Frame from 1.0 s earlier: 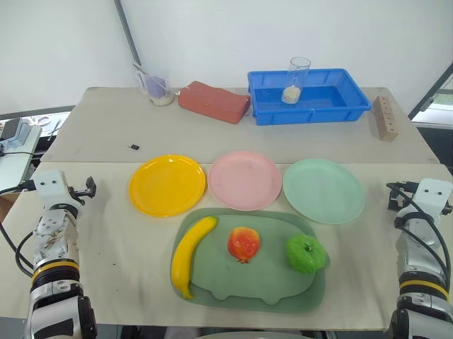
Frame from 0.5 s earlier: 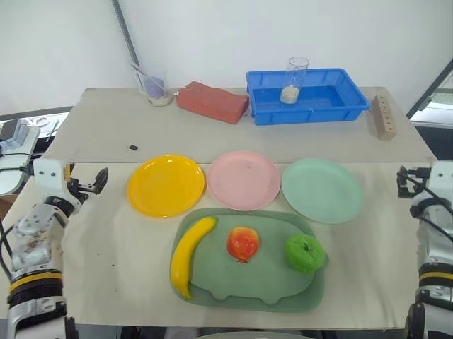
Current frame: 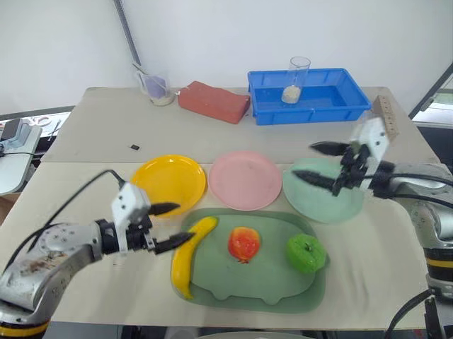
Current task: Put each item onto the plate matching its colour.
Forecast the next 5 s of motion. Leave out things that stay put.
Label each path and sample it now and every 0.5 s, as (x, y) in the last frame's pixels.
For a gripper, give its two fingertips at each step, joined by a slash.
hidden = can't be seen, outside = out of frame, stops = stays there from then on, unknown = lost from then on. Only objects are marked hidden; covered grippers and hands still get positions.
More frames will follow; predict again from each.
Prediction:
yellow banana: (187, 254) (191, 254) (180, 225) (169, 196) (166, 185) stops
red pomegranate: (246, 244) (246, 244) (246, 244) (246, 244) (246, 244) (246, 244) (246, 244) (237, 230) (228, 206) (243, 184) (245, 180)
left gripper: (180, 206)/(195, 234) (197, 225)/(213, 253) (183, 200)/(198, 220) (169, 174)/(184, 186) (164, 146)/(181, 166) (210, 200)/(209, 239) (241, 220)/(235, 258) (243, 213)/(239, 246) (234, 190)/(234, 218) (243, 161)/(250, 188) (234, 181)/(229, 217)
right gripper: (309, 146)/(291, 172) (249, 184)/(247, 223) (246, 173)/(240, 211) (242, 162)/(233, 198) (252, 167)/(243, 201) (254, 199)/(252, 236) (274, 213)/(275, 254) (292, 207)/(289, 248) (297, 192)/(289, 229) (295, 168)/(281, 201) (304, 215)/(302, 254)

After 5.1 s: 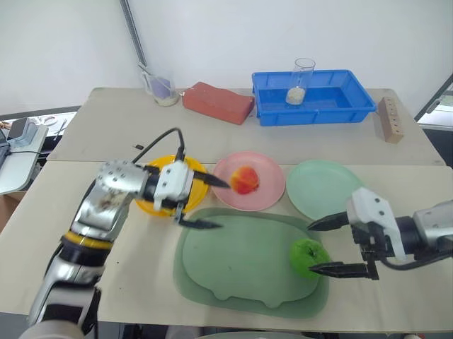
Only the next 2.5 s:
green apple: (309, 256) (311, 259) (306, 229) (337, 176) (334, 177) (332, 178)
left gripper: (231, 187)/(223, 226) (234, 203)/(229, 247) (235, 193)/(234, 237) (250, 160)/(258, 201) (200, 134)/(218, 162) (103, 107)/(136, 116)
right gripper: (306, 228)/(308, 268) (303, 239)/(307, 278) (306, 212)/(301, 241) (340, 165)/(323, 178) (379, 148)/(354, 155) (432, 138)/(396, 142)

